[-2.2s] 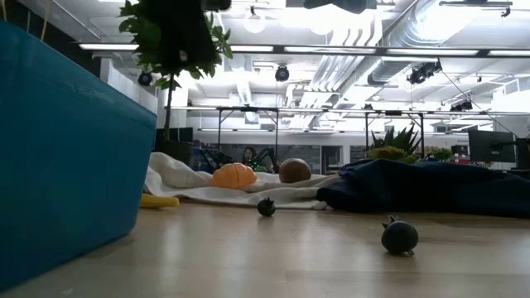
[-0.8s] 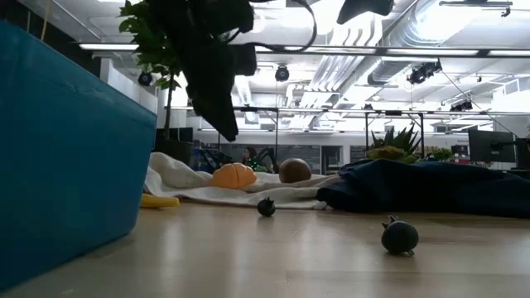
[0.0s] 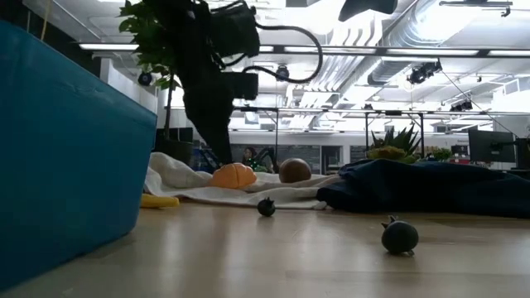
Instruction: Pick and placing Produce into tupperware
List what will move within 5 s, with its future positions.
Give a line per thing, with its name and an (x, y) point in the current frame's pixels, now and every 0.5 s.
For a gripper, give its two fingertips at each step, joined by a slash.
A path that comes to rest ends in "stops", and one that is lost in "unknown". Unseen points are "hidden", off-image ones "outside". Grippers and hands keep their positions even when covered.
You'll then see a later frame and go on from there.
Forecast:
peeled orange toy: (234, 176) (234, 176) (234, 176) (233, 180) (233, 181) (232, 181) (228, 178) (224, 159) (212, 107) (195, 61) hidden
robot's left gripper: (228, 156)/(229, 155) (231, 166)/(234, 169) (230, 170)/(232, 174) (229, 177)/(231, 181) (229, 179)/(230, 183) (229, 179)/(229, 183) (224, 179)/(225, 183) (223, 161)/(224, 160) (217, 114)/(212, 98) (168, 31)/outside outside
robot's right gripper: outside/(340, 20) outside/(339, 16) outside/(337, 15) outside/(337, 16) outside/(338, 16) outside/(337, 17) outside/(337, 17) outside outside outside outside

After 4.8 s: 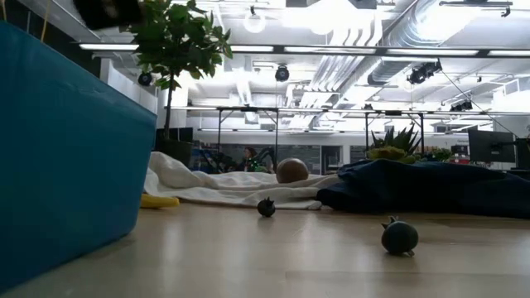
robot's right gripper: outside outside outside outside outside outside outside (351, 46)/(352, 63) (399, 114)/(404, 127) (418, 158)/(417, 164) (417, 180)/(412, 178)

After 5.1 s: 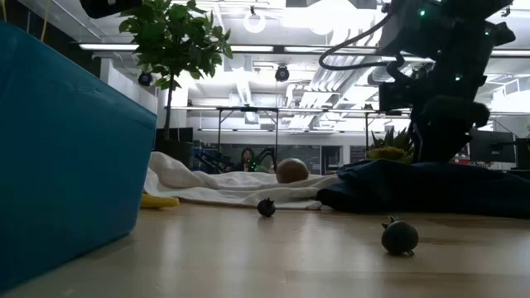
dark toy berry: hidden hidden hidden hidden hidden hidden (325, 91) (284, 19) (277, 1) hidden hidden
robot's left gripper: outside outside outside outside outside outside (164, 1)/outside outside outside outside outside
robot's right gripper: (417, 185)/(412, 182) (409, 185)/(405, 182) (410, 186)/(406, 185) (409, 194)/(406, 192) (410, 194)/(408, 193) (386, 172)/(385, 172) (323, 99)/(325, 103) outside/(273, 6) outside outside outside

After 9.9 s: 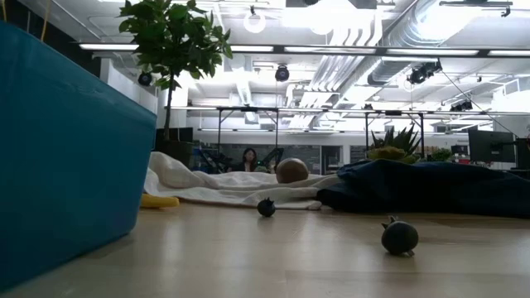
robot's left gripper: outside outside outside outside outside outside outside outside outside (30, 55)/outside (96, 53)/(90, 47)
robot's right gripper: outside outside (379, 11)/(379, 40) (375, 16)/(373, 44) (370, 21)/(368, 47) (370, 22)/(367, 47) (370, 22)/(367, 48) (368, 21)/(365, 46) (367, 20)/(364, 46) (367, 21)/(364, 46) (363, 25)/(361, 49)

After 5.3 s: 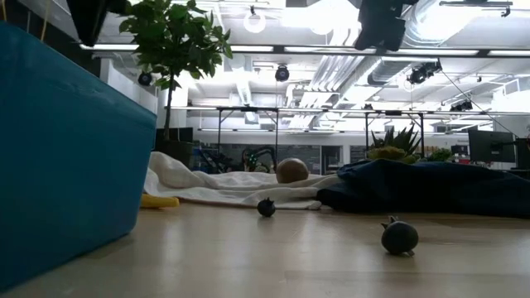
robot's left gripper: (89, 37)/(86, 32) (24, 38)/(26, 34) (15, 76)/(18, 73) (14, 114)/(20, 111) (17, 139)/(33, 132) (14, 156)/(29, 151) (11, 173)/(25, 172) (11, 185)/(23, 187) (13, 186)/(20, 186) (12, 186)/(19, 187) (10, 186)/(16, 187)
robot's right gripper: (361, 24)/(359, 48) (351, 23)/(350, 46) (339, 12)/(341, 38) (335, 10)/(340, 37) (333, 14)/(337, 39) stops

